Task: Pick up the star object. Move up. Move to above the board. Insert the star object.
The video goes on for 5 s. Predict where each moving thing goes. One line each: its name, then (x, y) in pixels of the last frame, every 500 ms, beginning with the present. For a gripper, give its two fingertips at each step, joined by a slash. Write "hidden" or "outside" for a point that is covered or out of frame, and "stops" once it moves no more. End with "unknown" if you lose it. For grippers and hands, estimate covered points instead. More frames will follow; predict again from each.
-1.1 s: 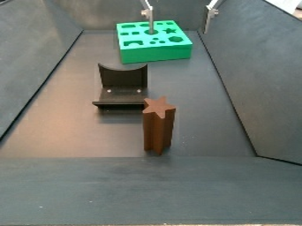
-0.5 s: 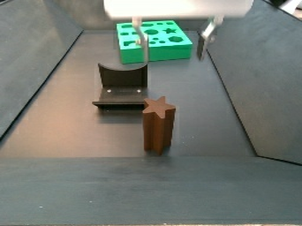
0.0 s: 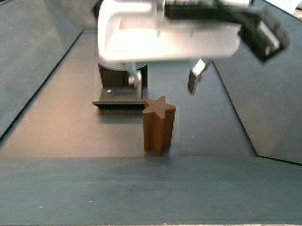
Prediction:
brown star peg: (159, 126) (166, 127) (168, 126) (171, 125) (175, 104) (191, 79) (200, 49) (208, 19) hidden hidden hidden
gripper: (143, 97)/(187, 94) (153, 113)/(173, 110) (155, 113)/(175, 110) (157, 112)/(177, 109) (161, 90)/(183, 87) (173, 61)/(201, 56) (185, 19)/(219, 13) outside outside outside outside

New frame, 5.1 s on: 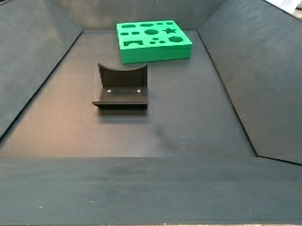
brown star peg: hidden hidden hidden hidden (166, 3) (166, 6) (169, 11) (171, 14) (172, 15) (171, 20) (170, 24)
gripper: outside outside outside outside outside outside (166, 1)/(176, 3) (168, 5)/(178, 7) (169, 4)/(178, 6) (168, 7)/(178, 10) (167, 15)/(177, 17)

